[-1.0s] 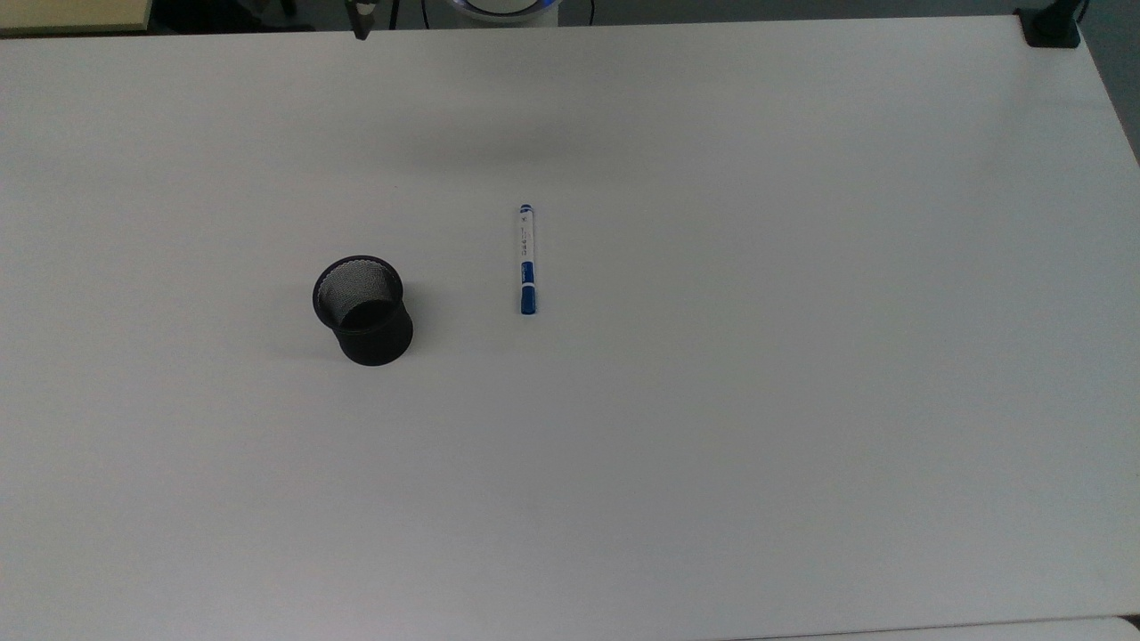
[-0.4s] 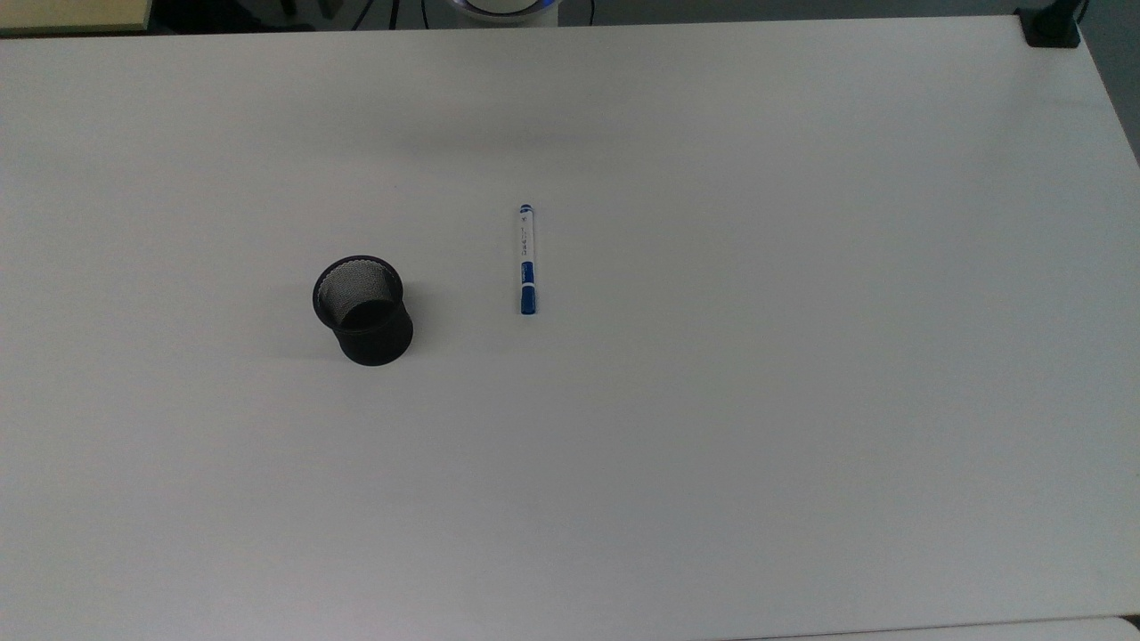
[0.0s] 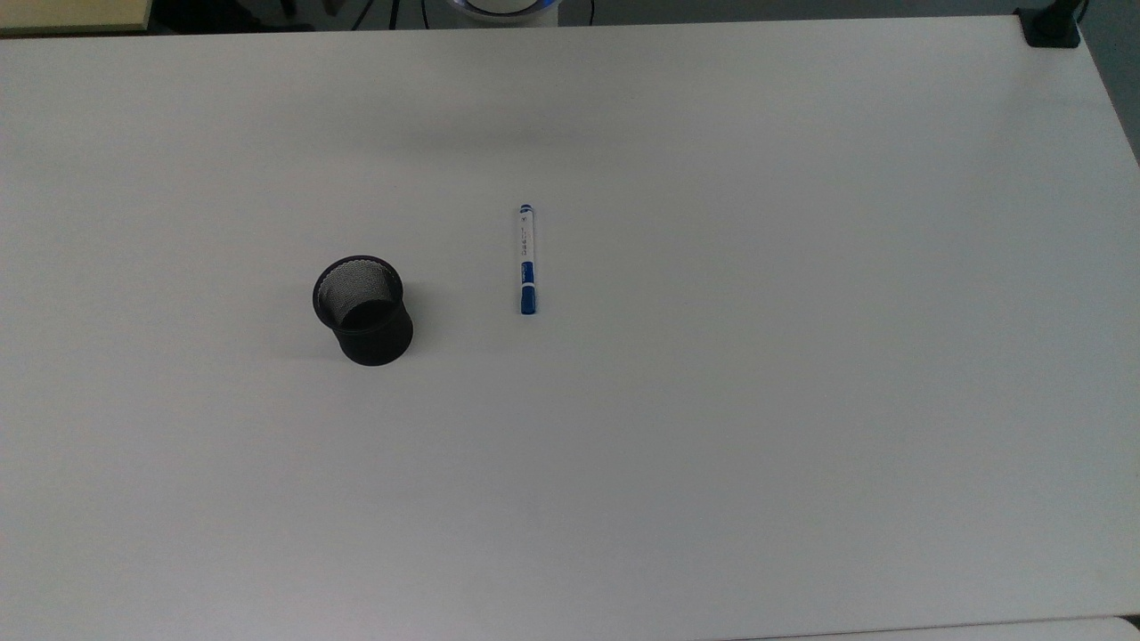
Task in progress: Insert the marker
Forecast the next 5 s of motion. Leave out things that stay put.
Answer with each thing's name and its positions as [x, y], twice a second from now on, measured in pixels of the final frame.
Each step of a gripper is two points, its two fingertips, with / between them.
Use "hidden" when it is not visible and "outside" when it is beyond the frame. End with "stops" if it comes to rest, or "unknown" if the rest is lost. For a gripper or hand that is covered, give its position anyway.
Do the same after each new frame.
gripper: outside/[332, 12] outside/[334, 11] outside/[356, 10] outside/[365, 6] [294, 3]/[389, 13] [351, 105]/[442, 107] [418, 191]/[504, 192] [453, 224]/[527, 224] [496, 259]/[555, 258] [505, 285]/[541, 285] [520, 294]/[533, 294]

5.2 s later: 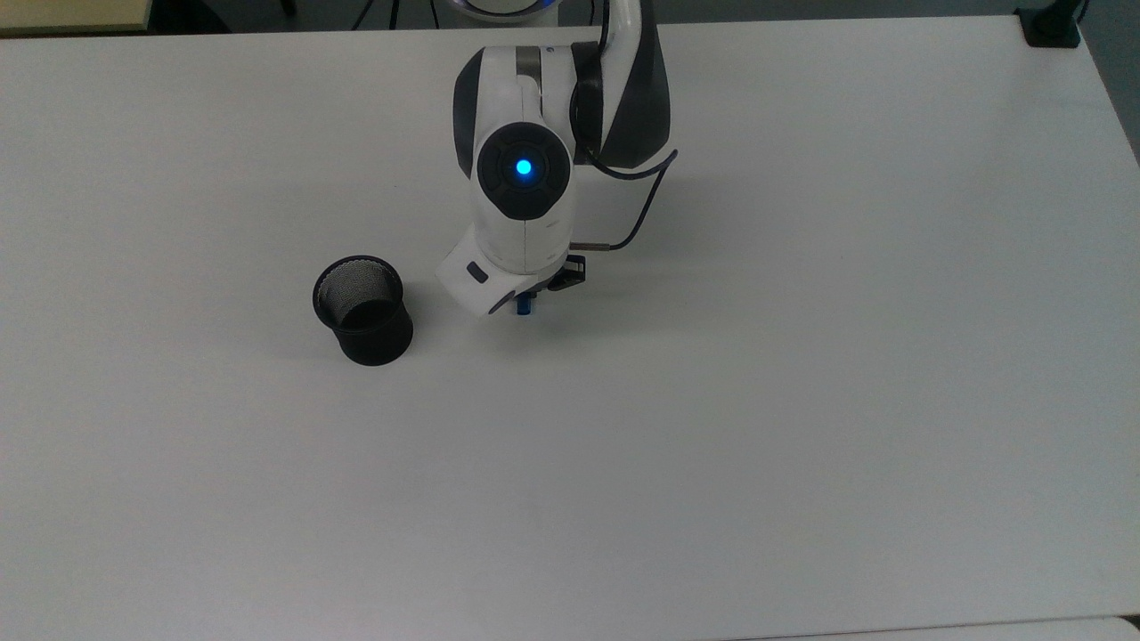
blue and white marker: [525, 260] [469, 239] [403, 216] [329, 227] [282, 251] [285, 291] [328, 300] [340, 307] [353, 312] stops
gripper: [521, 294]/[534, 294] [495, 276]/[510, 276] [388, 243]/[403, 246] [301, 253]/[317, 256] [258, 279]/[274, 284] [258, 319]/[274, 324] [305, 328]/[320, 333] [312, 336]/[327, 341] [309, 330]/[344, 341] [306, 257]/[388, 286] [381, 142]/[469, 160]

